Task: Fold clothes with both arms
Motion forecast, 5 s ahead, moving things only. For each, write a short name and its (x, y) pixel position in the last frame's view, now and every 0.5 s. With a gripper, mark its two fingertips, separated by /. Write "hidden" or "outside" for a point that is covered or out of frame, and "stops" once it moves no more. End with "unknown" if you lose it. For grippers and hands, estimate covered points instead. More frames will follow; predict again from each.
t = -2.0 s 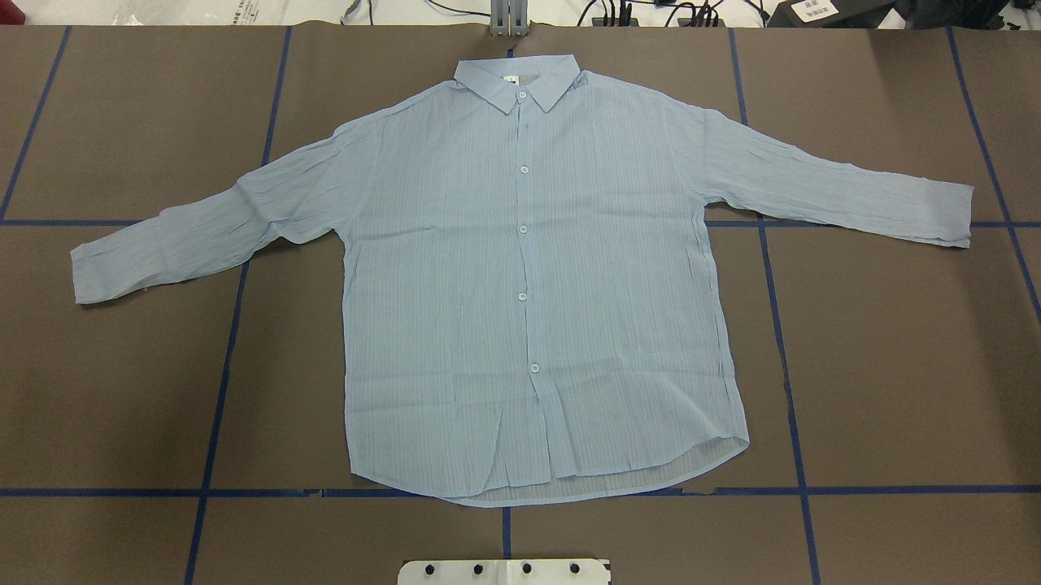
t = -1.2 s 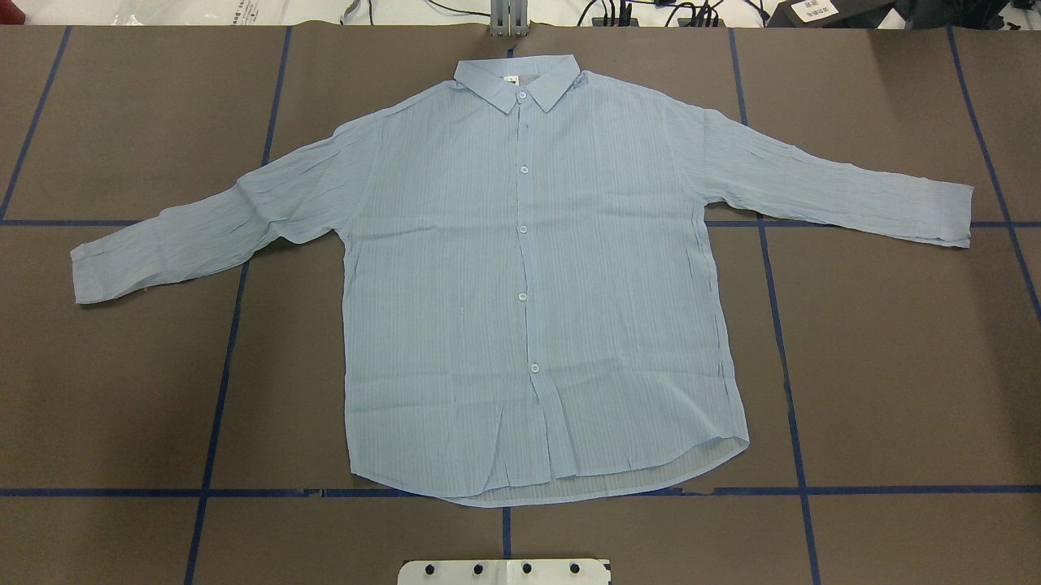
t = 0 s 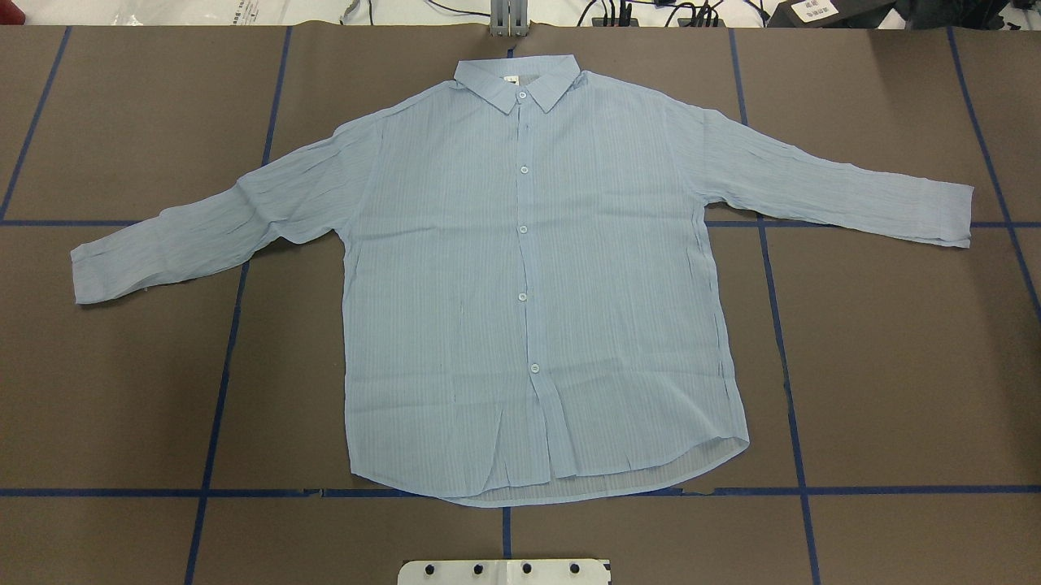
robot's right gripper: outside (1035, 192)/outside (1001, 186)/outside (973, 185)/(1014, 161) (968, 187)/(1003, 164) (961, 193)/(995, 171) (950, 205)/(979, 185) (950, 205)/(969, 192) (948, 189)/(954, 185) (943, 172)/(943, 172) (874, 154)/(874, 154)

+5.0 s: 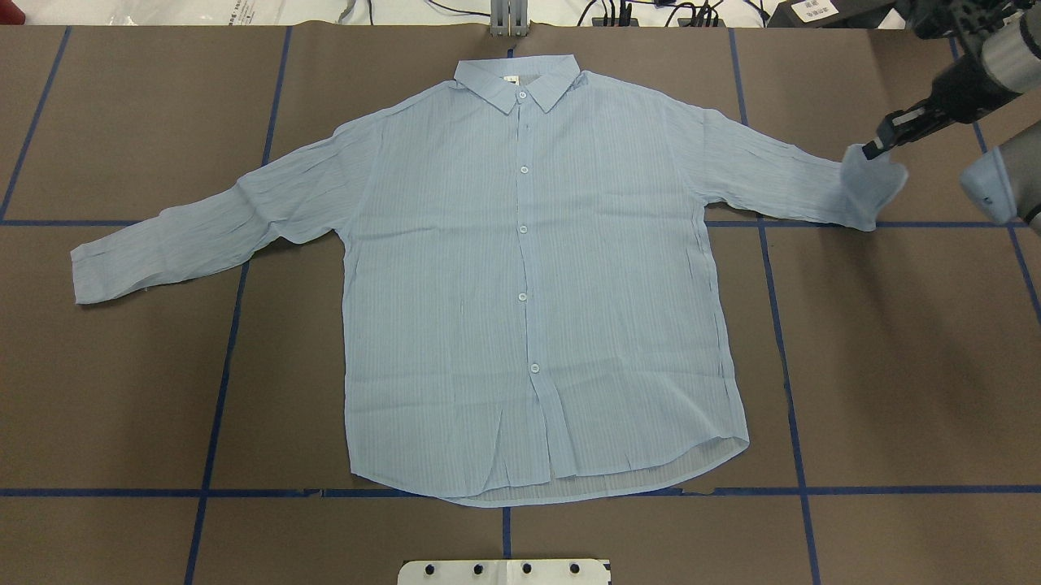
light blue button-up shirt: (520, 275) (511, 276) (503, 278) stops
robot's right gripper: (863, 155)/(863, 155) (710, 170)/(710, 170) (595, 122)/(595, 122) (505, 83)/(505, 83) (467, 112)/(467, 112) (448, 122)/(448, 122) (453, 150)/(453, 150) (433, 148)/(433, 148) (420, 142)/(425, 142) (382, 136)/(432, 136) (389, 137)/(451, 138)

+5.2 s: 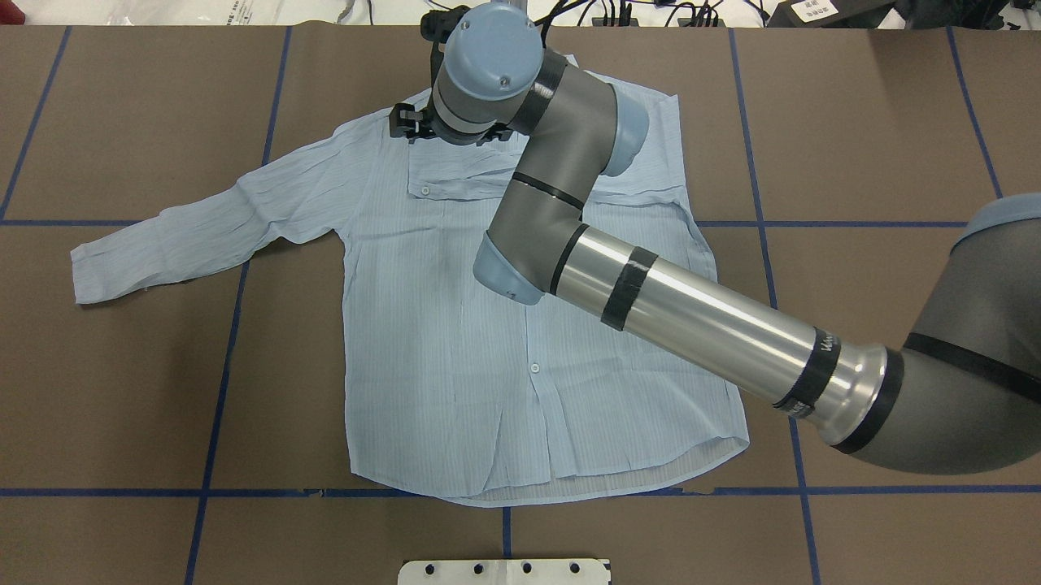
robot's left gripper: outside outside/(22, 219) (51, 289)/(108, 275) (54, 299)/(106, 286) (52, 299)/(98, 287) (56, 298)/(94, 288) (58, 299)/(95, 289) (61, 301)/(97, 292) (63, 302)/(96, 294) (65, 302)/(94, 295) (72, 300)/(93, 295)
robot's right gripper: (416, 137)/(478, 139) (536, 135)/(601, 131) (671, 148)/(735, 134) (697, 146)/(761, 130) stops

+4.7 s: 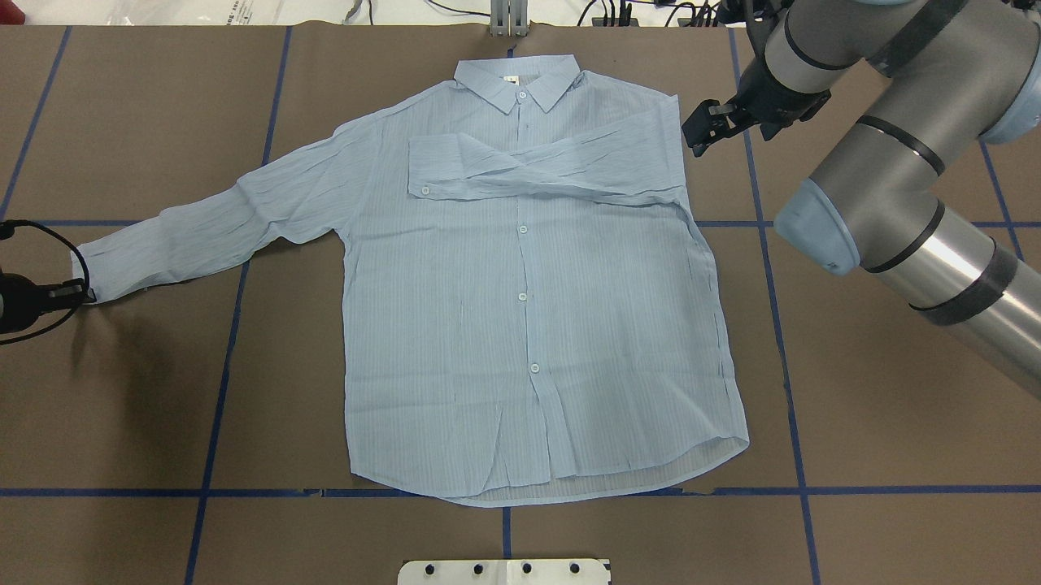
light blue button-up shirt: (496, 283) (496, 283) (496, 283) (501, 283) (514, 282) (522, 283) (526, 285) stops
robot's left gripper: (69, 301)/(93, 295) (78, 299)/(89, 296) (91, 289)/(91, 289) (121, 231)/(121, 230) (258, 139)/(258, 138) (445, 120)/(446, 120) (538, 122)/(538, 121) (572, 138)/(573, 137) (594, 155)/(595, 155) (602, 184)/(603, 184) (623, 216)/(626, 213)
robot's right gripper: (696, 151)/(759, 135) (696, 150)/(760, 135) (702, 151)/(765, 136) (750, 186)/(814, 172) (833, 229)/(898, 212) (877, 245)/(942, 228) stops

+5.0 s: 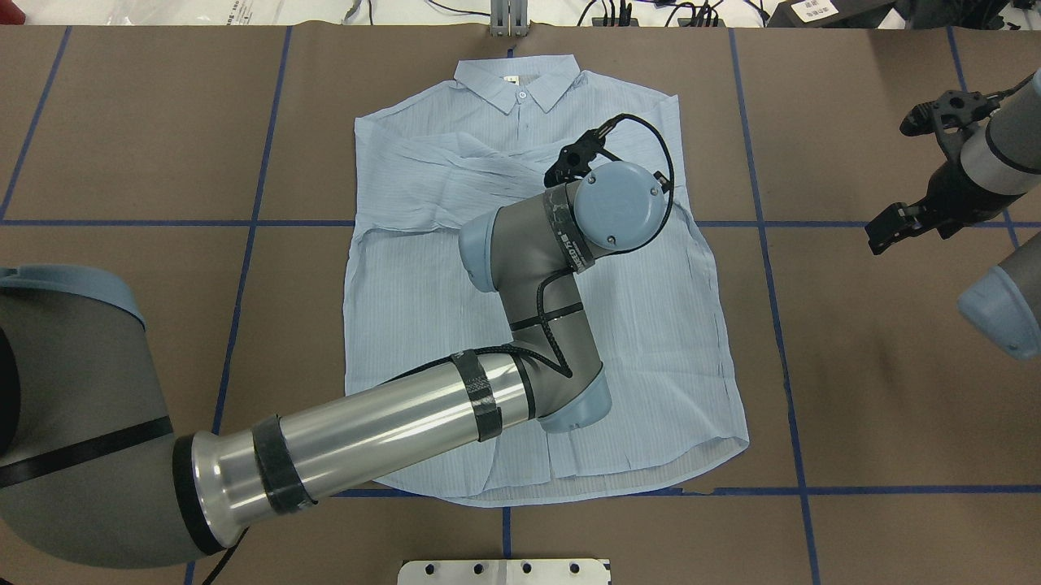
robot's left gripper: (624, 219)/(630, 213) (605, 222)/(656, 190) (573, 219)/(628, 188) (472, 262)/(530, 240) (431, 306)/(491, 286) (426, 325)/(487, 306) stops
robot's right gripper: (874, 249)/(937, 233) (859, 236)/(921, 221) (825, 231)/(886, 222) (774, 271)/(833, 267) (747, 324)/(807, 323) (728, 386)/(789, 388) (720, 424)/(777, 422) (719, 432)/(769, 430) (724, 435)/(758, 433) stops

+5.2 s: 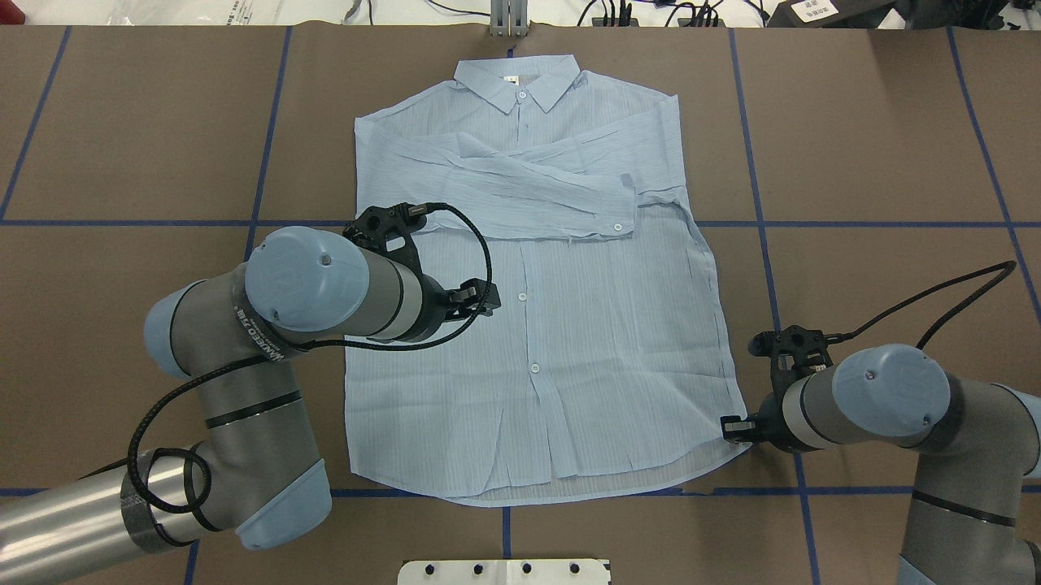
robot's left gripper: (426, 327)/(487, 308) (422, 328)/(483, 310) (382, 368)/(444, 351) (354, 462)/(419, 448) (350, 467)/(410, 453) (345, 458)/(395, 447) (346, 458)/(388, 448) (351, 457)/(382, 450) (369, 454)/(370, 454) (370, 447)/(371, 446) (364, 424)/(365, 424)
robot's right gripper: (734, 436)/(752, 435) (739, 431)/(739, 431) (735, 427)/(735, 427) (733, 423)/(733, 423) (727, 414)/(727, 414) (728, 413)/(728, 413) (728, 412)/(728, 412) (728, 411)/(728, 411) (729, 409)/(729, 409) (725, 401)/(725, 401) (722, 380)/(722, 380)

